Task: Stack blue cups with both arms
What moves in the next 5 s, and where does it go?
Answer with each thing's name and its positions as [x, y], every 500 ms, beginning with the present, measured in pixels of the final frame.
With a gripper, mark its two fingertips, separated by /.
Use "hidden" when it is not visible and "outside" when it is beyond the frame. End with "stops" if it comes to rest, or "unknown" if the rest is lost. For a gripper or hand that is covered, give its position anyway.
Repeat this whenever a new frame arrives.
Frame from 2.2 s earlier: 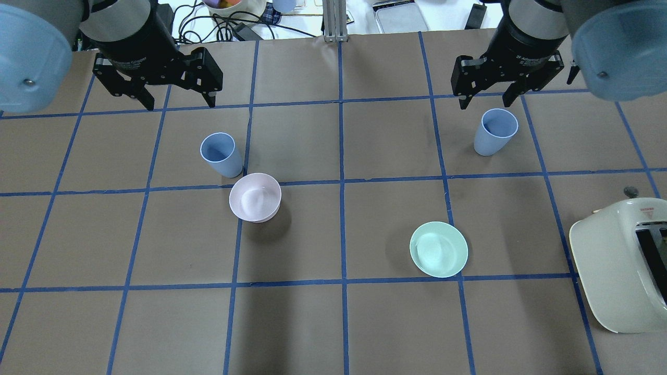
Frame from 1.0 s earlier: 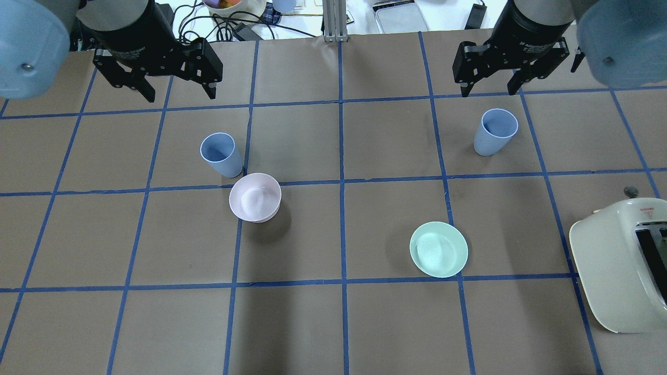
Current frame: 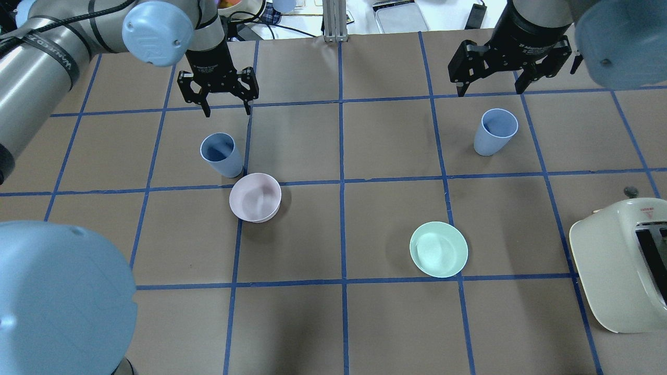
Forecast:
blue cup: [222, 154] [223, 153] [229, 146] [235, 138] [274, 145] [335, 168] [342, 204] stops
robot's left gripper: [208, 113]/[248, 111] [218, 139]/[250, 137] [224, 151]/[248, 149] [240, 142]/[242, 142] [286, 116]/[288, 115] [351, 158]/[353, 157] [357, 195]/[358, 194] [345, 195]/[367, 186] [315, 155]/[355, 139] [227, 116]/[276, 107] [189, 113]/[244, 108]
robot's right gripper: [461, 91]/[515, 90] [462, 92]/[515, 90] [462, 93]/[515, 91] [462, 93]/[515, 91] [462, 93]/[515, 91] [462, 93]/[516, 91] [462, 96]/[515, 94] [462, 98]/[515, 95] [482, 91]/[533, 90] [508, 94]/[553, 95] [508, 112]/[547, 113]

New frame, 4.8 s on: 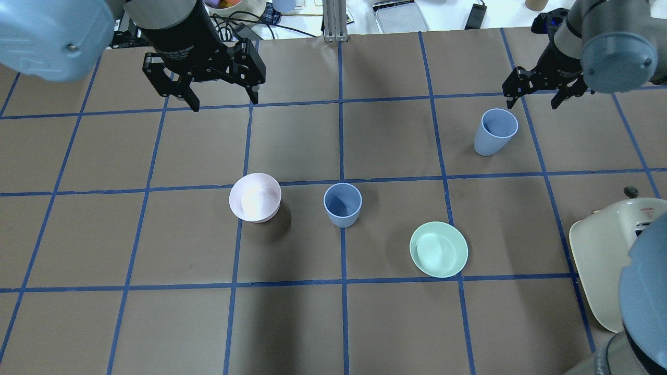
blue cup: [495, 131] [495, 131] [494, 130] [491, 126] [463, 133] [412, 150] [361, 167] [342, 176] [342, 181] [344, 190] [345, 196]
robot's left gripper: [201, 108]/[254, 101] [178, 121]/[232, 117] [166, 123]/[220, 119] stops
robot's right gripper: [512, 103]/[553, 104] [503, 117]/[540, 119] [504, 126]/[525, 127] [513, 120]/[515, 120] [503, 114]/[505, 114] [444, 129]/[446, 129] [374, 161]/[376, 161] [363, 171]/[365, 171] [362, 173]/[364, 173] [360, 178]/[365, 178] [359, 156]/[388, 159]

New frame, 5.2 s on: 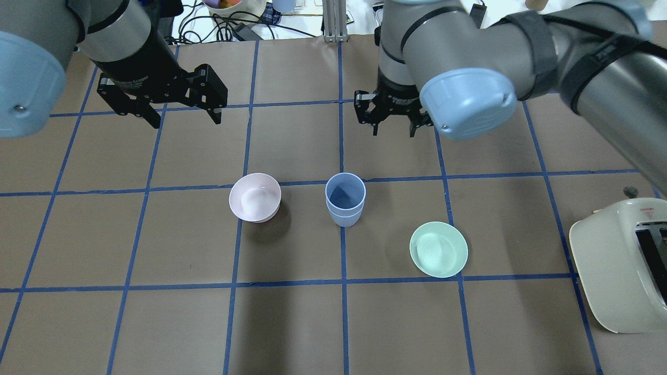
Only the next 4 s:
robot's right gripper: [379, 129]/[413, 130] [452, 89]/[497, 84] [468, 83]/[521, 76] [466, 82]/[517, 75] [469, 84]/[521, 78] [473, 87]/[526, 82] stops

